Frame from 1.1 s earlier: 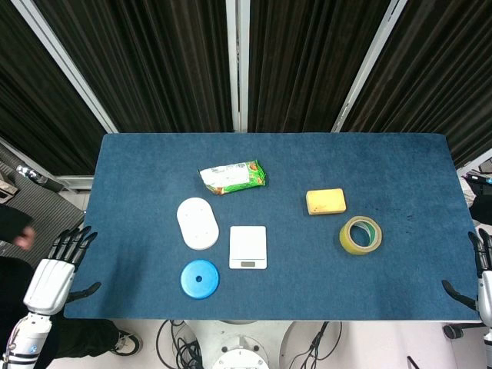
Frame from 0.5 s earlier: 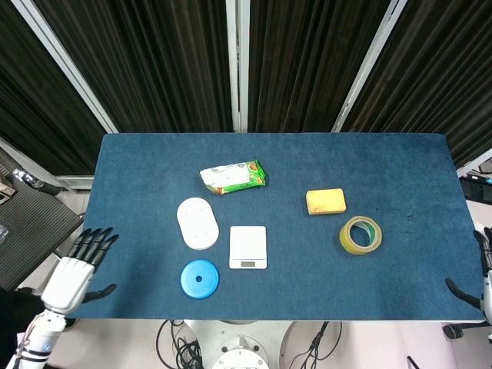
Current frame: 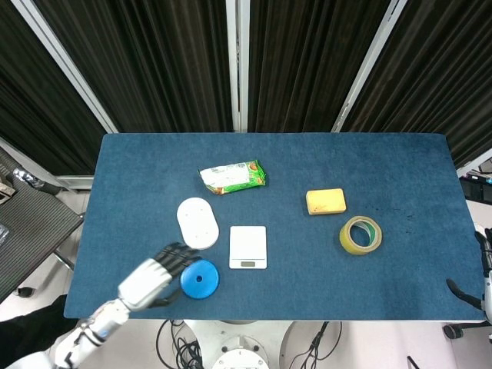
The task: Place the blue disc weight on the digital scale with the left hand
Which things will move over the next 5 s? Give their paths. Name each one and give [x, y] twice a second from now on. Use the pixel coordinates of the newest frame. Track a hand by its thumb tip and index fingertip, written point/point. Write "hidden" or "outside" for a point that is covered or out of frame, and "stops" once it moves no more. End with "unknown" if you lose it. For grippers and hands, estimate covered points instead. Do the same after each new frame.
left robot hand: [179, 293]/[201, 258] [217, 295]/[242, 268] [219, 292]/[245, 263] [215, 292]/[240, 263] [217, 288]/[239, 261] [217, 286]/[238, 262] [220, 286]/[239, 263] [215, 287]/[233, 261] [204, 290]/[223, 256] [187, 304]/[207, 262] [188, 304]/[213, 260]

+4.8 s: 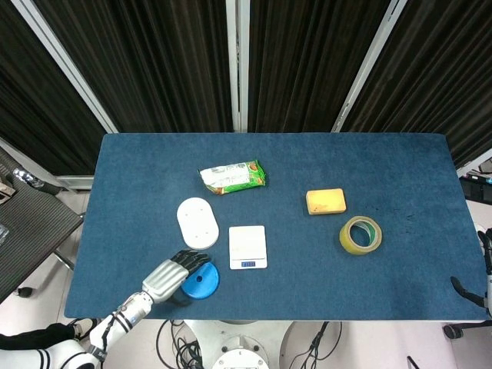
blue disc weight: [200, 279] [200, 279] [200, 279] [197, 281] [197, 281] [200, 282] [222, 263] [246, 251] [249, 244] [248, 242] [246, 242]
left robot hand: [184, 304]/[211, 259] [195, 304]/[216, 262] [199, 303]/[219, 264] [198, 303]/[216, 269] [198, 303]/[215, 271] [201, 303]/[219, 271] [222, 284]/[241, 253] [246, 272]/[266, 242] [252, 266]/[269, 235] [253, 264]/[269, 232] [249, 263]/[270, 228]

